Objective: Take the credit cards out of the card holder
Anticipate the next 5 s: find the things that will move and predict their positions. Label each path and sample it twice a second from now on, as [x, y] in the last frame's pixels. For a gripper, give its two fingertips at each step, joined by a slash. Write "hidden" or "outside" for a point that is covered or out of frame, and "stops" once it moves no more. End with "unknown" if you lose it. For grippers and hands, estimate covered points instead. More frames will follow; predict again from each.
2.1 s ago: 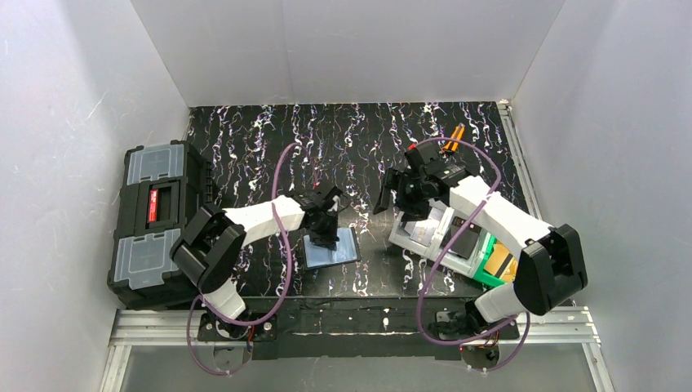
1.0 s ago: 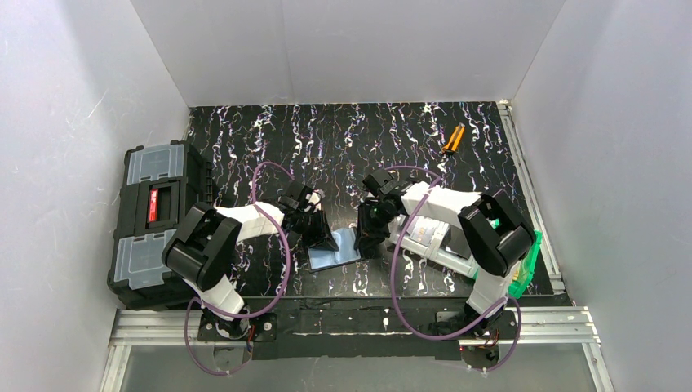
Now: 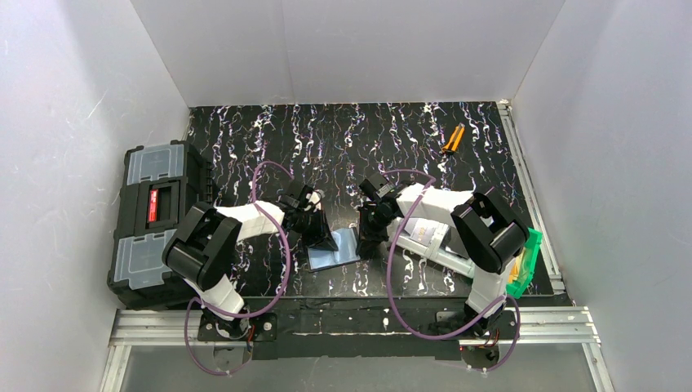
card holder with blue sleeves: [334, 249] [330, 249] [328, 249] [328, 249] [330, 247] [345, 238] stops
robot's left gripper: [337, 248]/[337, 248] [333, 247]/[333, 247] [333, 248]/[333, 248] [333, 248]/[333, 248] [333, 248]/[333, 248] [324, 243]/[331, 241] [320, 245]/[324, 244] [323, 246]/[325, 245] [322, 246]/[323, 246] [320, 245]/[321, 244] [325, 235]/[326, 235]
robot's right gripper: [357, 252]/[357, 252] [356, 244]/[356, 244] [353, 251]/[358, 252] [350, 253]/[354, 254] [347, 253]/[348, 253] [348, 244]/[348, 244] [353, 236]/[353, 236] [341, 240]/[345, 240] [332, 239]/[351, 240] [334, 241]/[355, 242] [338, 237]/[360, 237]

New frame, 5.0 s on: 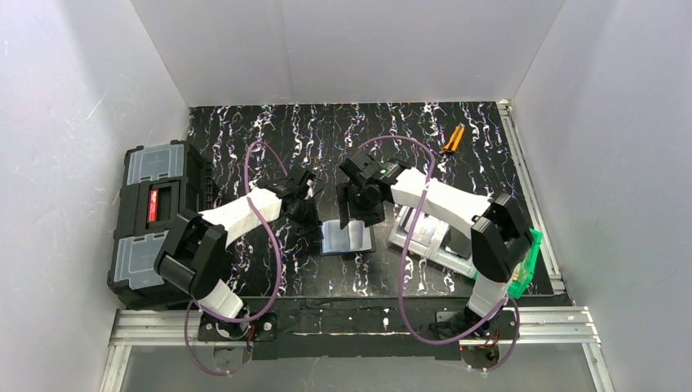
robot's left gripper: [321, 235]/[322, 235] [311, 233]/[312, 233] [312, 234]/[313, 234] [322, 239]/[322, 239] [332, 239]/[332, 239] [342, 238]/[343, 237] [346, 234]/[346, 234] [358, 232]/[359, 232] [352, 234]/[354, 234] [332, 231]/[334, 231] [332, 236]/[333, 236]
robot's right gripper: [341, 227]/[364, 226] [330, 240]/[355, 235] [336, 243]/[353, 239] [347, 243]/[348, 243] [347, 243]/[348, 243] [345, 242]/[350, 242] [351, 223]/[368, 225] [368, 218]/[388, 221] [368, 224]/[381, 226] [349, 229]/[361, 230] [343, 234]/[356, 236]

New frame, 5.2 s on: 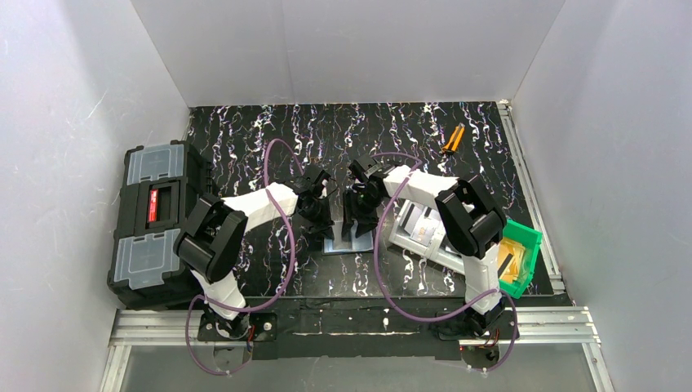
robot's left gripper: [333, 236]/[333, 235] [339, 234]/[339, 234] [336, 234]/[337, 234] [329, 232]/[331, 231] [332, 234]/[335, 234] [331, 234]/[334, 233] [330, 234]/[335, 233] [335, 235]/[338, 234] [340, 230]/[340, 230] [341, 230]/[341, 230] [345, 229]/[345, 229]
robot's right gripper: [342, 234]/[356, 236] [345, 235]/[352, 237] [350, 237]/[351, 238] [351, 238]/[351, 238] [351, 238]/[351, 238] [351, 238]/[351, 238] [351, 238]/[351, 238] [351, 238]/[351, 238] [350, 237]/[350, 238] [342, 237]/[347, 238] [345, 214]/[356, 217]

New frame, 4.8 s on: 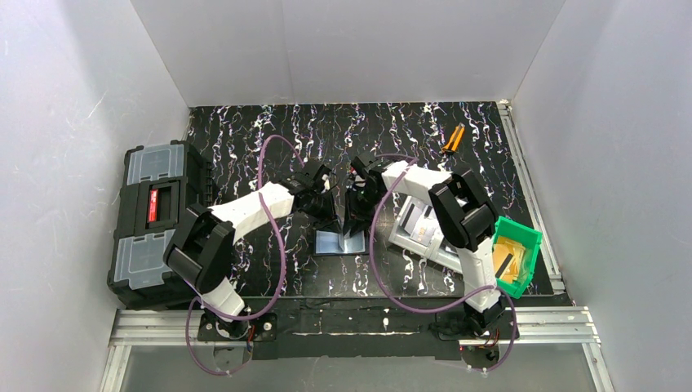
black credit card: hidden hidden [354, 238] [354, 238] [353, 239] [352, 240] [351, 241] [350, 241] [349, 242] [344, 243] [338, 242]
robot's left gripper: [341, 230]/[341, 230] [349, 227]/[350, 227] [358, 231]/[363, 230] [346, 226]/[355, 224] [343, 227]/[346, 227] [342, 235]/[346, 234] [343, 236]/[348, 235] [344, 238]/[345, 237] [341, 240]/[341, 240] [333, 239]/[333, 239] [326, 237]/[326, 237]
robot's right gripper: [343, 233]/[350, 235] [348, 210]/[361, 213] [374, 208]/[392, 213] [366, 218]/[379, 221] [363, 234]/[365, 234] [364, 239]/[364, 239] [361, 241]/[362, 241] [361, 242]/[361, 242] stops

